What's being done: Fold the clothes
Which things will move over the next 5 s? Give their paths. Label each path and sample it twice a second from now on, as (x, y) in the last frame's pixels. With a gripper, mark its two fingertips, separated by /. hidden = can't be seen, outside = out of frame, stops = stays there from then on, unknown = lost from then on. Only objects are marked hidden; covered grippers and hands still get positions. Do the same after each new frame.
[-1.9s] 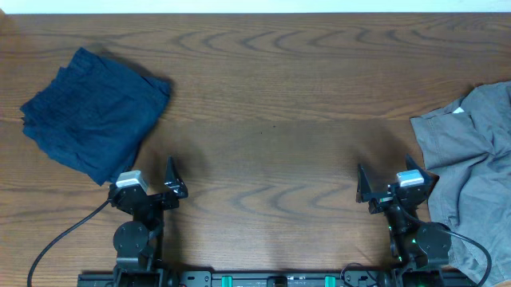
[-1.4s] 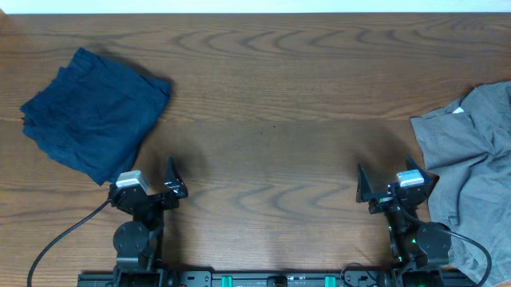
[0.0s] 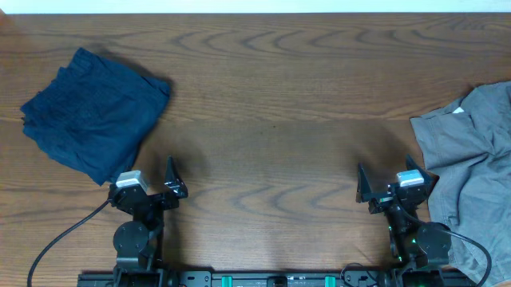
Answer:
gray shorts: (476, 171) (476, 171) (476, 171) (476, 171) (475, 170) (473, 168) (462, 157) (417, 118) (415, 116) (413, 115) (388, 127)
robot's left gripper: (131, 166)/(170, 158) (131, 166)/(170, 158) (132, 166)/(171, 159) (143, 177)/(182, 171) (141, 162)/(182, 155) (144, 163)/(184, 156) (143, 156)/(183, 150) (143, 148)/(183, 141) (158, 148)/(193, 137) (171, 154)/(204, 142) (171, 154)/(204, 142)
robot's right gripper: (359, 165)/(403, 156) (359, 165)/(403, 156) (360, 164)/(403, 156) (367, 163)/(410, 162) (386, 121)/(425, 125) (418, 144)/(448, 151) (401, 122)/(401, 122) (349, 45)/(385, 50) (383, 125)/(422, 135) (323, 171)/(352, 168) (298, 160)/(298, 160)

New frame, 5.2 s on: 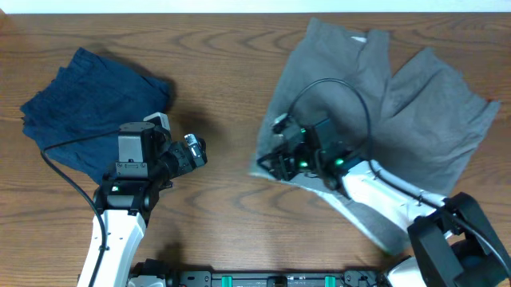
gray shorts: (377, 132) (370, 134) (370, 133) (354, 129) (294, 123) (291, 124) (291, 124) (291, 124) (291, 126) (289, 128) (296, 129)
robot's left gripper: (171, 154)/(204, 142) (196, 162)/(227, 151) (250, 165)/(277, 158) (241, 123)/(242, 123) (195, 146)/(222, 126) (201, 198)/(235, 179) (227, 228)/(251, 200) (233, 222)/(237, 213) (237, 220)/(237, 219) (228, 218)/(229, 218) (225, 217)/(226, 216)
robot's right gripper: (256, 163)/(271, 153) (332, 139)/(369, 143) (366, 145)/(403, 158) (366, 146)/(403, 158) (370, 155)/(408, 169) (393, 173)/(426, 200) (397, 172)/(428, 201) (397, 172)/(428, 202) (393, 168)/(422, 197) (395, 171)/(402, 178) (407, 195)/(407, 195)

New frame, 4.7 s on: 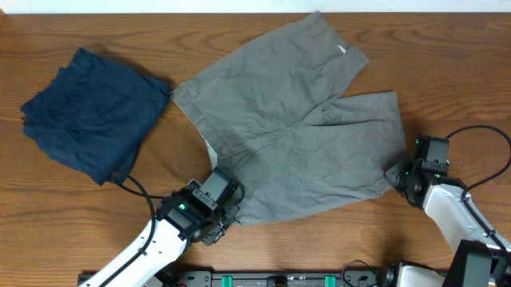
gray shorts: (289, 128) (300, 130) (303, 108) (298, 100) (294, 94) (293, 95) (293, 96) (302, 127) (310, 151) stops
robot's left gripper: (227, 218)/(228, 217) (223, 208)/(224, 208) (218, 153)/(219, 152) (197, 98)/(197, 97) (189, 96)/(197, 81) (196, 128)/(214, 102) (213, 139)/(231, 120) (224, 174)/(225, 174) (211, 190)/(226, 182) (218, 147)/(237, 140) (213, 155)/(235, 141)
robot's right gripper: (398, 179)/(398, 179) (425, 189)/(425, 189) (437, 140)/(437, 140) (395, 62)/(395, 62) (355, 41)/(378, 47) (378, 83)/(405, 99) (373, 98)/(385, 103) (396, 142)/(396, 142) (407, 147)/(420, 154) (377, 116)/(384, 117) (354, 124)/(367, 125)

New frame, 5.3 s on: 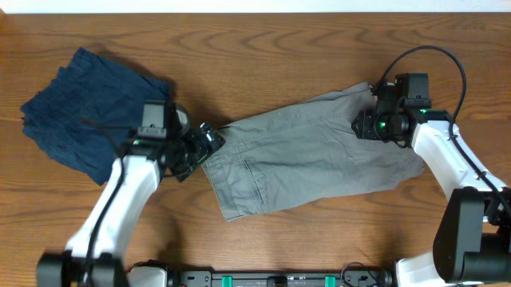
gray shorts: (311, 155) (306, 152) (300, 149) (294, 146) (287, 142) (282, 138) (289, 137) (297, 138) stops
robot's left gripper: (199, 163)/(224, 141) (211, 185)/(235, 166) (229, 184)/(230, 184) (219, 144)/(220, 143) (214, 125)/(214, 124) (214, 125)/(214, 124) (230, 122)/(231, 122) (305, 136)/(306, 135) (299, 117)/(319, 111) (252, 77)/(271, 71) (254, 119)/(270, 114)
robot's right gripper: (353, 125)/(368, 126) (354, 138)/(368, 140) (350, 147)/(358, 147) (307, 163)/(307, 163) (256, 160)/(257, 159) (306, 137)/(313, 135) (339, 163)/(345, 163) (334, 161)/(340, 160) (344, 160)/(353, 160) (331, 131)/(341, 131) (312, 189)/(321, 188)

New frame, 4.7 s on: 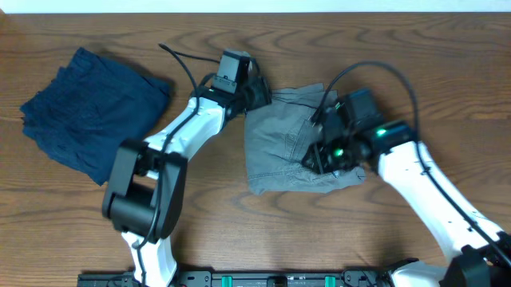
gray shorts: (300, 141) (298, 139) (287, 142) (290, 143) (293, 145) (296, 146) (254, 134) (172, 108) (104, 92) (97, 108) (96, 110)
robot's left gripper: (253, 97)/(271, 92) (251, 148)/(259, 145) (239, 165)/(265, 160) (223, 117)/(257, 123) (246, 134)/(275, 137) (262, 141)/(285, 144) (282, 147)/(283, 147) (171, 61)/(172, 61) (73, 88)/(74, 88) (77, 146)/(92, 124) (71, 105)/(89, 77)
robot's right gripper: (303, 165)/(311, 163) (337, 174)/(349, 176) (351, 138)/(366, 140) (349, 144)/(366, 146) (348, 142)/(366, 143) (342, 142)/(359, 143) (340, 147)/(357, 148) (359, 142)/(378, 143) stops

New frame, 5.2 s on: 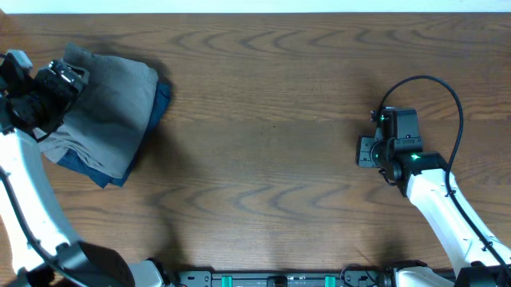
robot's left gripper: (68, 100)/(87, 73) (61, 142)/(80, 111) (61, 127)/(80, 96) (147, 107)/(183, 95) (153, 157)/(195, 153) (119, 197)/(169, 203) (120, 219)/(169, 224) (126, 231)/(172, 234) stops
robot's right gripper: (359, 146)/(379, 148) (359, 151)/(379, 153) (351, 149)/(386, 152) (345, 133)/(383, 135) (379, 141)/(419, 148) (401, 183)/(448, 194) (395, 201)/(440, 213) (392, 186)/(436, 194) (375, 159)/(419, 157) stops

